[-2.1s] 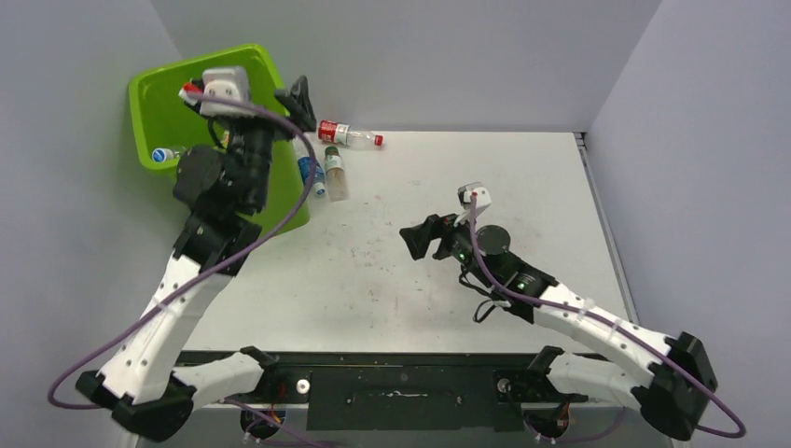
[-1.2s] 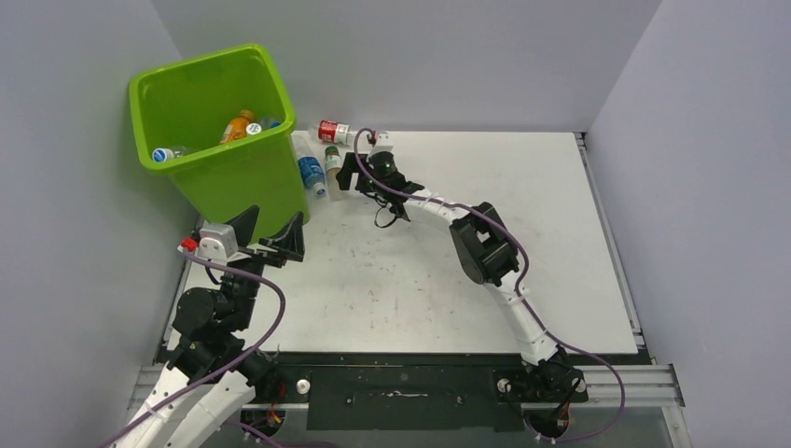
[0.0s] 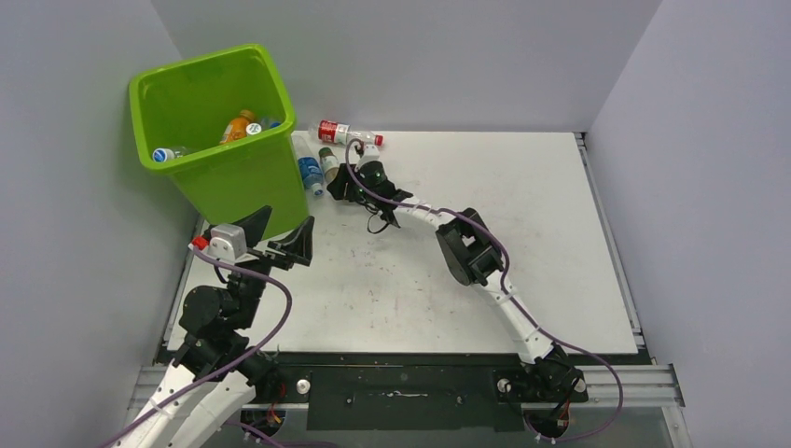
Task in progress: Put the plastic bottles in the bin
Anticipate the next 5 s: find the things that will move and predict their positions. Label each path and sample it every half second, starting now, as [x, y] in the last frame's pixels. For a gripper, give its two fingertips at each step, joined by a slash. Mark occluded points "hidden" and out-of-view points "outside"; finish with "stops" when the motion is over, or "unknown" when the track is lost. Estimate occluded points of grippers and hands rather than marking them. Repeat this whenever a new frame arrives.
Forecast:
green-capped coffee bottle: [332, 172] [366, 184] [409, 199] [443, 230] [429, 234] [427, 237] [424, 238] [404, 229] [338, 180] [243, 105] hidden
robot's left gripper: [272, 205]/[312, 214] [273, 207]/[313, 215] [348, 194]/[370, 209] [396, 200]/[403, 210] [408, 189]/[416, 201] [417, 198]/[422, 203] [424, 201]/[428, 210] [414, 209]/[419, 222] [329, 144]/[347, 156] [193, 62]/[219, 58] [155, 71]/[175, 63]
robot's right gripper: [331, 189]/[345, 187] [368, 207]/[384, 206] [408, 251]/[424, 238] [437, 266]/[453, 250] [426, 272]/[440, 254] [423, 274]/[438, 256] [410, 268]/[429, 247] [400, 278]/[427, 249] [422, 272]/[448, 243] [449, 269]/[480, 259] [445, 272]/[476, 264]

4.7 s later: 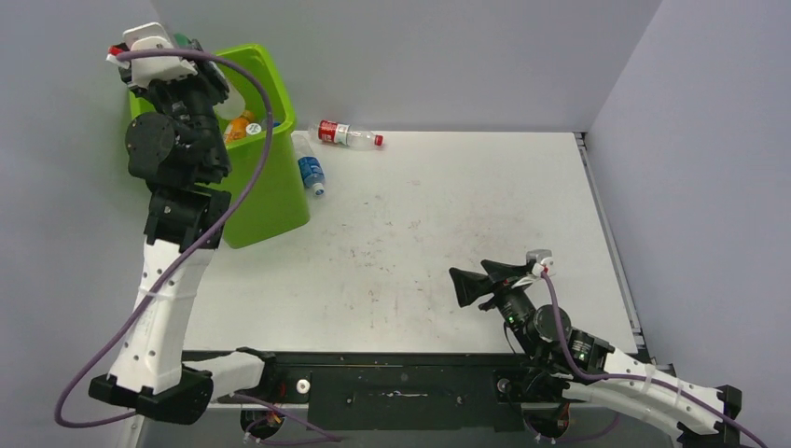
green-capped coffee bottle: [213, 82] hidden [242, 119] [232, 126] [221, 133] stops
robot's left gripper: [167, 48]/[192, 41] [149, 84]/[168, 75] [228, 94]/[245, 90] [200, 68]/[218, 63] [200, 88]/[244, 77] [260, 107]/[314, 115] [308, 212]/[344, 231] [296, 213]/[333, 232] [289, 212]/[326, 231] stops
robot's right gripper: [450, 268]/[480, 260] [444, 273]/[476, 264] [446, 271]/[478, 262] [448, 271]/[480, 263] [446, 270]/[479, 261] [417, 241]/[450, 240] [360, 202]/[384, 208] [333, 180]/[350, 193] [318, 178]/[330, 197] [318, 168]/[324, 190] [365, 161]/[378, 183]

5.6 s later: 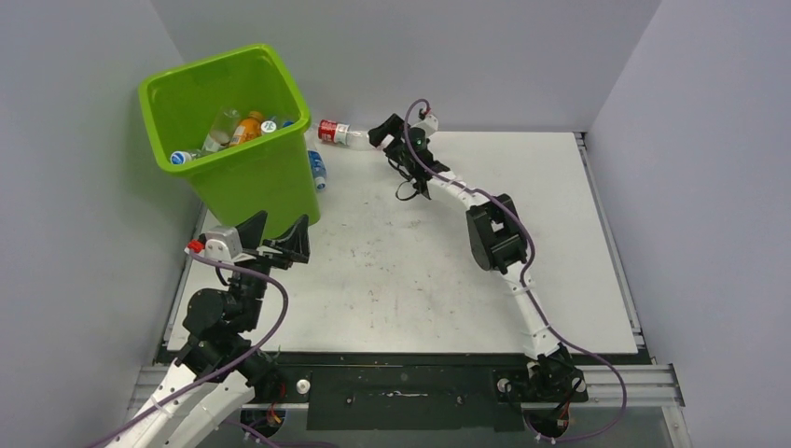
robot's left gripper: [266, 210]/[306, 213] [273, 213]/[313, 217] [289, 211]/[326, 219] [292, 209]/[329, 217] [289, 209]/[326, 218] [263, 200]/[303, 204] [191, 196]/[233, 187] [181, 202]/[222, 195] [179, 209]/[220, 203] [180, 212]/[220, 206] [172, 210]/[215, 200]
robot's right gripper: [372, 133]/[395, 148] [380, 137]/[399, 150] [375, 134]/[394, 143] [362, 141]/[381, 146] [367, 150]/[374, 152] [365, 144]/[384, 150] [327, 71]/[358, 74] [292, 125]/[324, 124] [282, 120]/[312, 124] [292, 114]/[298, 117] [295, 116]/[301, 120]

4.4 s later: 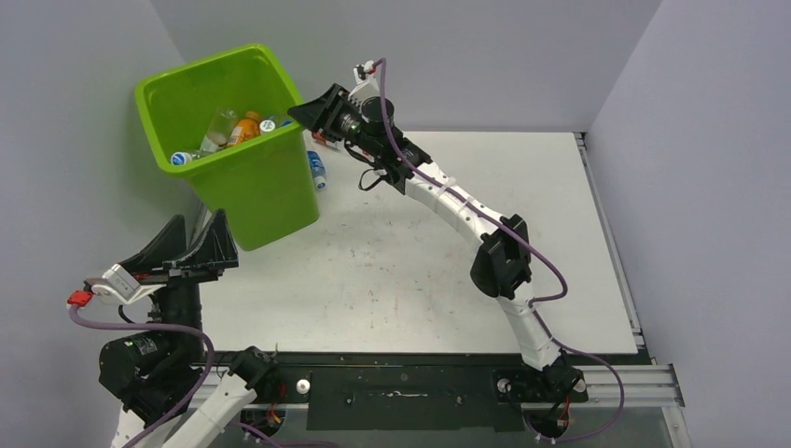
green plastic bin: [230, 144] [227, 144] [245, 147] [303, 148] [381, 144] [417, 143] [447, 142] stops
green-capped coffee bottle: [218, 134] [213, 138] [229, 142] [282, 144] [352, 141] [386, 134] [415, 129] stops
blue-label clear bottle: [314, 160] [314, 160] [322, 158] [330, 156] hidden hidden [324, 149] [324, 149] [324, 149] [327, 149] [332, 149]
robot's left gripper: [181, 212]/[221, 206] [178, 212]/[220, 205] [138, 201]/[184, 175] [152, 205]/[198, 178] [225, 193]/[270, 176] [283, 174]/[323, 162] [288, 163]/[326, 149] [278, 168]/[300, 142] [308, 175]/[317, 147] [332, 158]/[340, 131] [340, 147]/[344, 131]
robot's right gripper: [289, 114]/[298, 118] [294, 116]/[300, 120] [309, 118]/[316, 123] [361, 117]/[368, 122] [482, 99]/[487, 106] [508, 108]/[512, 115] [513, 119]/[530, 143] [533, 131]/[555, 153] [522, 183]/[547, 201] [544, 198]/[573, 213] [549, 199]/[580, 215]

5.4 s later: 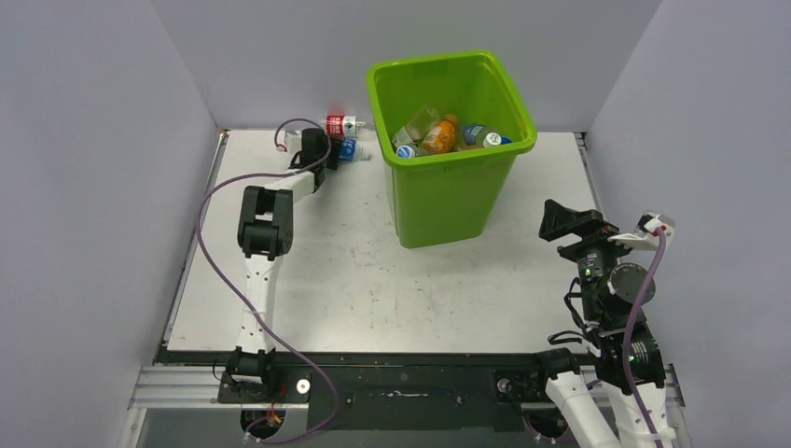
blue-label clear bottle: [336, 149] [283, 116] [275, 101] [329, 133] [342, 133] [355, 112] [402, 69] [436, 72] [431, 124] stops
red-label clear bottle: [351, 126] [350, 130] [348, 135] stops
robot's left gripper: [339, 152]/[341, 140] [281, 104]/[284, 90] [307, 95]/[312, 96] [365, 137]/[366, 147] [374, 141]/[374, 148] [363, 137]/[365, 154] [319, 133]/[333, 140] [270, 160]/[295, 145] [269, 174]/[288, 146] [317, 170]/[324, 142] [338, 150]/[344, 123]
robot's right gripper: [549, 200]/[581, 216] [550, 186]/[584, 194] [509, 157]/[532, 136] [380, 169]/[398, 144] [379, 185]/[387, 173] [379, 180]/[386, 171] [440, 103]/[453, 101] [435, 102]/[452, 101] [437, 101]/[481, 102] [489, 121]/[530, 119] [494, 130]/[534, 130]

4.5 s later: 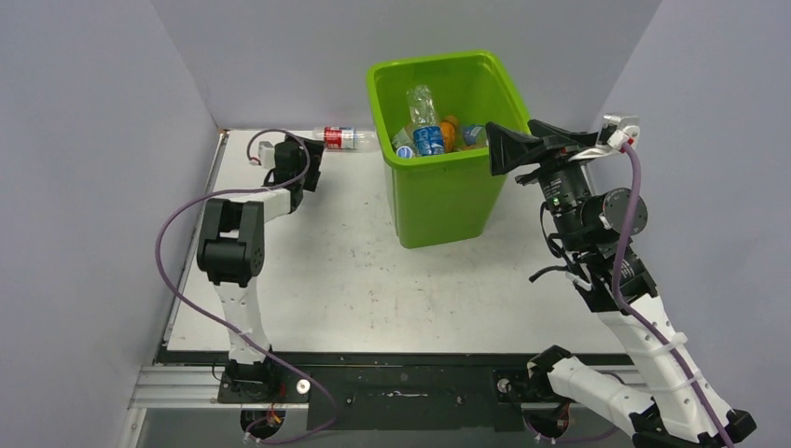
red-label clear bottle: [347, 139] [348, 137] [351, 132] [355, 126] [354, 129] [337, 129] [270, 86] [267, 95] [314, 133] [357, 124] [455, 52]
robot's left gripper: [318, 171]/[324, 142] [339, 150]/[344, 123] [350, 144]/[355, 118] [356, 138]/[357, 122] [354, 133]/[354, 125] [338, 144]/[338, 136] [258, 79]/[257, 70] [279, 102]/[280, 105] [318, 136]/[318, 141] [335, 147]/[334, 164] [265, 158]/[291, 162]
robot's right gripper: [489, 121]/[530, 119] [495, 130]/[535, 130] [506, 137]/[549, 139] [509, 145]/[554, 148] [509, 146]/[556, 150] [506, 146]/[551, 150] [481, 124]/[523, 118] [370, 148]/[393, 124] [334, 193]/[350, 155] [342, 176]/[350, 165] [439, 80]/[457, 77]

